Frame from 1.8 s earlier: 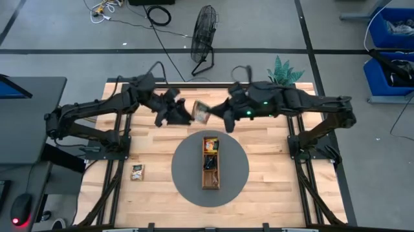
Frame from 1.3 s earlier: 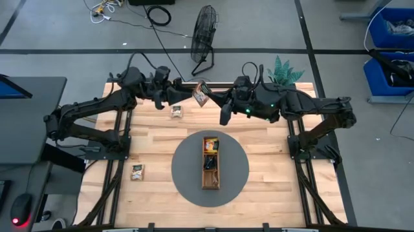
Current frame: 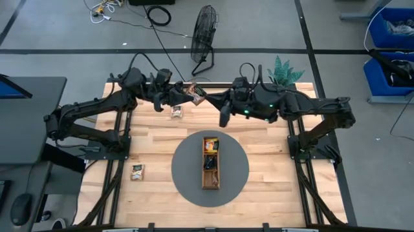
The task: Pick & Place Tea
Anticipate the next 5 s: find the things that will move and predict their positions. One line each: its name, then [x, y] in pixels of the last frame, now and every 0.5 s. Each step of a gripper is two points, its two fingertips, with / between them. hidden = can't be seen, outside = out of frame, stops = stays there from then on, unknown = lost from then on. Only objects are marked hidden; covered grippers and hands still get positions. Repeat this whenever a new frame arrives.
tea packet: [196, 94] [197, 109] [197, 116] [198, 120] [199, 120] [208, 126] [209, 144] [210, 164] [210, 171] hidden hidden
robot's left gripper: [194, 97]/[194, 97] [194, 112]/[193, 112] [193, 121]/[193, 121] [193, 122]/[193, 122] [193, 121]/[192, 123] [184, 114]/[183, 117] [172, 97]/[173, 102] stops
robot's right gripper: [205, 96]/[205, 95] [212, 107]/[215, 104] [204, 115]/[207, 112] [200, 120]/[202, 118] [202, 119]/[202, 119] [211, 125]/[211, 125] [217, 144]/[217, 144] [218, 166]/[218, 166] [216, 173]/[216, 173] stops

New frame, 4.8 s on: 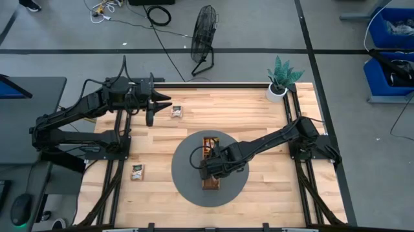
robot's left gripper: [171, 98]/[172, 103] [171, 98]/[172, 103] [171, 98]/[172, 103] [171, 100]/[171, 105] [169, 104]/[170, 108] [174, 106]/[175, 110] [178, 107]/[180, 111] [178, 108]/[179, 113] [178, 110]/[179, 115] [176, 112]/[177, 119] [175, 113]/[176, 116]
robot's right gripper: [216, 174]/[216, 174] [215, 175]/[215, 175] [213, 175]/[217, 174] [209, 163]/[214, 160] [209, 141]/[211, 139] [208, 130]/[208, 130] [226, 129]/[226, 129] [240, 129]/[240, 129] [244, 128]/[244, 128] [243, 125]/[243, 125] [243, 122]/[243, 122]

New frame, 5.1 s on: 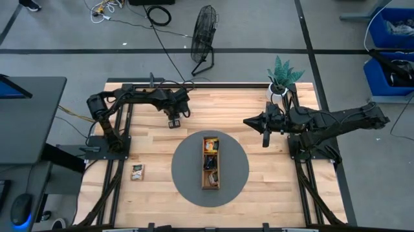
tea packet: hidden hidden hidden [191, 119] [203, 131] [205, 142] [207, 145] [207, 145] [210, 143] [223, 132] [237, 126]
robot's left gripper: [176, 114]/[176, 116] [176, 117]/[176, 117] [179, 119]/[179, 119] [188, 123]/[188, 123] [198, 135]/[198, 135] [199, 147]/[199, 147] [200, 148]/[200, 148] [201, 147]/[201, 147] [200, 146]/[199, 147] [205, 148]/[204, 151] [212, 138]/[212, 141]
robot's right gripper: [243, 122]/[243, 121] [243, 122]/[243, 121] [243, 120]/[243, 119] [240, 122]/[240, 121] [227, 122]/[229, 124] [216, 130]/[218, 133] [212, 137]/[214, 141] [205, 140]/[207, 142] [207, 142]/[207, 142] [224, 130]/[224, 130] [241, 121]/[241, 121]

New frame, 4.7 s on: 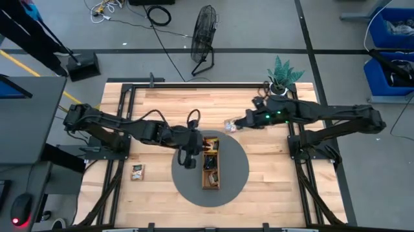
tea packet: [233, 125] [239, 126] [235, 132] [220, 149] [213, 167] hidden hidden hidden [211, 179] stops
robot's left gripper: [209, 146]/[209, 149] [204, 134]/[204, 136] [184, 125]/[184, 127] [168, 124]/[168, 126] [160, 122]/[160, 125] [158, 122]/[157, 125] [158, 122]/[158, 125] [158, 123]/[158, 125] [158, 123]/[158, 126] [158, 123]/[158, 126] [157, 134]/[157, 136]
robot's right gripper: [233, 124]/[233, 124] [241, 123]/[241, 123] [238, 130]/[238, 130] [223, 147]/[223, 147] [215, 166]/[215, 166] [215, 174]/[215, 174] [216, 174]/[216, 174] [215, 174]/[216, 174] [214, 174]/[216, 174] [212, 174]/[216, 173] [211, 167]/[216, 165]

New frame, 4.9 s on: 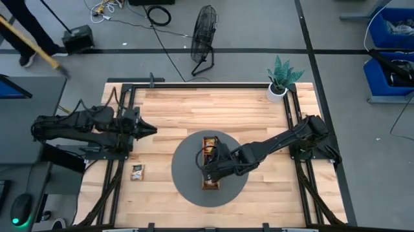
tea packet: [137, 172] [137, 172] [137, 172] hidden hidden hidden hidden hidden hidden hidden [189, 137]
robot's left gripper: [158, 129]/[158, 131] [152, 146]/[152, 148] [151, 160]/[151, 162] [141, 179]/[141, 179] [137, 180]/[138, 182] [139, 175]/[139, 184] [138, 176]/[138, 182] [139, 177]/[139, 178] [155, 167]/[155, 167] [173, 152]/[172, 152] [191, 145]/[191, 145]
robot's right gripper: [211, 169]/[215, 167] [215, 165]/[219, 162] [220, 154]/[223, 150] [226, 143]/[229, 138] [225, 141]/[228, 136] [224, 141]/[227, 136] [223, 142]/[226, 137] [223, 143]/[226, 138] [215, 139]/[218, 135] [207, 135]/[209, 132] [205, 131]/[207, 129]

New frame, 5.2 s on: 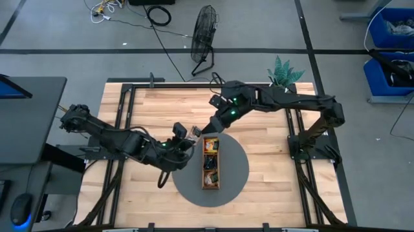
tea packet: [193, 135] [194, 135] [195, 135] [208, 126] [222, 121] [224, 130] [219, 155] [216, 168] [213, 179] stops
robot's left gripper: [193, 142]/[193, 143] [194, 142]/[194, 143] [194, 142]/[194, 144] [186, 139]/[187, 143] [192, 148]/[193, 150] [178, 137]/[178, 137] [164, 125]/[164, 125] [154, 120]/[154, 121] stops
robot's right gripper: [202, 132]/[205, 130] [198, 136]/[201, 134] [199, 136]/[199, 135] [211, 127]/[211, 127] [226, 122]/[226, 122] [229, 130]/[229, 130] [221, 154]/[221, 154] [215, 173]/[215, 173] [216, 178]/[216, 178] stops

